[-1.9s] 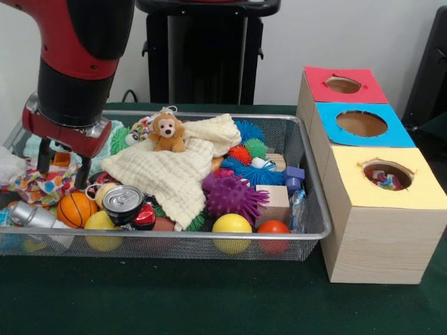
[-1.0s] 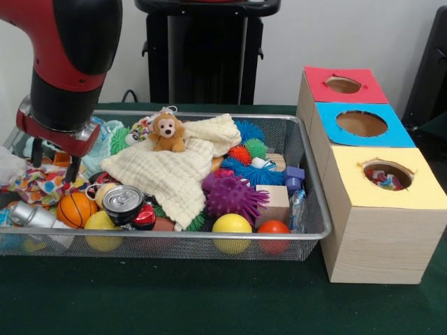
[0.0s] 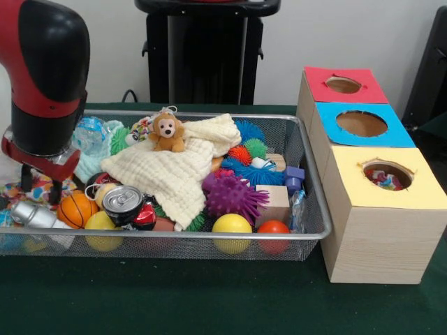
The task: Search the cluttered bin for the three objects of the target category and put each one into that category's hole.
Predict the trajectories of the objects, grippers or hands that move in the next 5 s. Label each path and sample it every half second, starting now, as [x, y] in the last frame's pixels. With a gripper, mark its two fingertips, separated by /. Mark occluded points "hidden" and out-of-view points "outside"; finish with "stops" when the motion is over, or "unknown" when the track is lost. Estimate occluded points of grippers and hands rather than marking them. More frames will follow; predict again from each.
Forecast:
polka-dot crumpled paper: [31, 187] [26, 191] [32, 182] [44, 159] [65, 122] [103, 112] [165, 108] [274, 109] [352, 116] [365, 134] [350, 145]
gripper: [41, 207]/[22, 199] [29, 214]/[18, 209] [39, 209]/[29, 204] [61, 174]/[50, 170] [85, 136]/[73, 132] [133, 116]/[120, 114] [201, 118]/[187, 116] [322, 111]/[307, 110] [407, 111]/[393, 110] [403, 145]/[389, 144] [373, 164]/[359, 162]

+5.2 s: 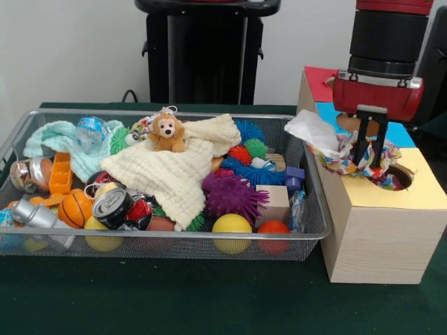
polka-dot crumpled paper: [344, 147] [334, 154] [345, 161] [370, 159] [386, 157] stops
gripper: [369, 167]/[356, 165] [362, 173]/[349, 171] [371, 181]/[358, 179] [397, 178]/[383, 176] [412, 174]/[398, 173] [410, 176]/[381, 171] [411, 173]/[380, 168] [418, 159]/[386, 154] [425, 148]/[391, 143] [397, 141]/[386, 139] [383, 127]/[374, 125]

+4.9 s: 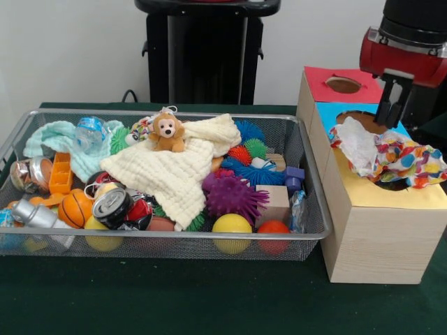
polka-dot crumpled paper: [388, 155] [388, 156] [387, 162] [394, 163] [396, 164] [395, 169] [392, 173] [393, 172] stops
gripper: [386, 128]/[376, 125] [374, 135]/[365, 132] [370, 152]/[360, 150] [377, 167]/[368, 165] [384, 173]/[375, 170] [376, 191]/[367, 189] [373, 209]/[364, 206] [372, 213]/[363, 211] [386, 150]/[377, 147] [404, 86]/[394, 84] [431, 121]/[419, 119]

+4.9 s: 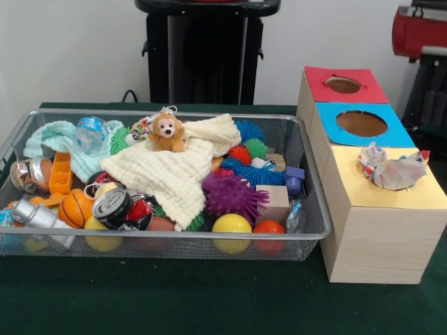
gripper: [426, 108]/[414, 106] [425, 177]/[411, 175] [405, 198]/[392, 197] [393, 197]/[382, 195] [382, 191]/[372, 188] [376, 199]/[366, 196] [379, 198]/[369, 196] [401, 197]/[390, 195] [403, 197]/[393, 195] [404, 182]/[394, 180] [402, 169]/[392, 167]

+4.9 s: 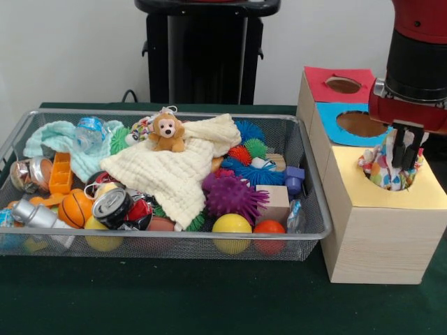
polka-dot crumpled paper: [392, 163] [393, 165] [392, 167] [389, 169] [388, 170] [388, 180] [388, 184] [389, 183] [389, 177] [389, 173] [390, 172]
gripper: [402, 169]/[392, 167] [403, 174]/[393, 172] [404, 180]/[394, 178] [390, 182]/[381, 180] [384, 185]/[375, 182] [383, 208]/[374, 205] [383, 221]/[374, 218] [391, 219]/[381, 217] [392, 198]/[383, 196] [387, 186]/[378, 183] [389, 179]/[380, 177]

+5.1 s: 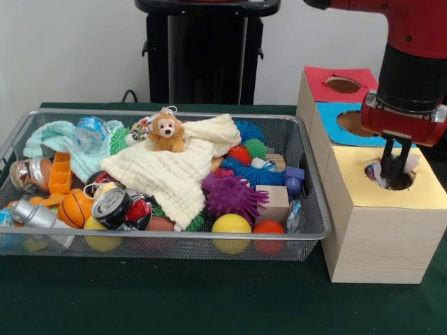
brown plush monkey: [168, 133] [168, 133] [168, 133] [168, 133] [168, 133] [168, 133] [168, 133] [168, 133] [177, 134] [178, 133] [186, 126]
gripper: [389, 178]/[380, 176] [387, 174]/[377, 172] [378, 171]/[368, 169] [330, 144]/[320, 142] [271, 132]/[243, 123] [208, 129]/[184, 119] [144, 135]/[125, 124] [144, 130]/[126, 119] [167, 129]/[148, 118] [177, 129]/[157, 119] [186, 121]/[168, 112]

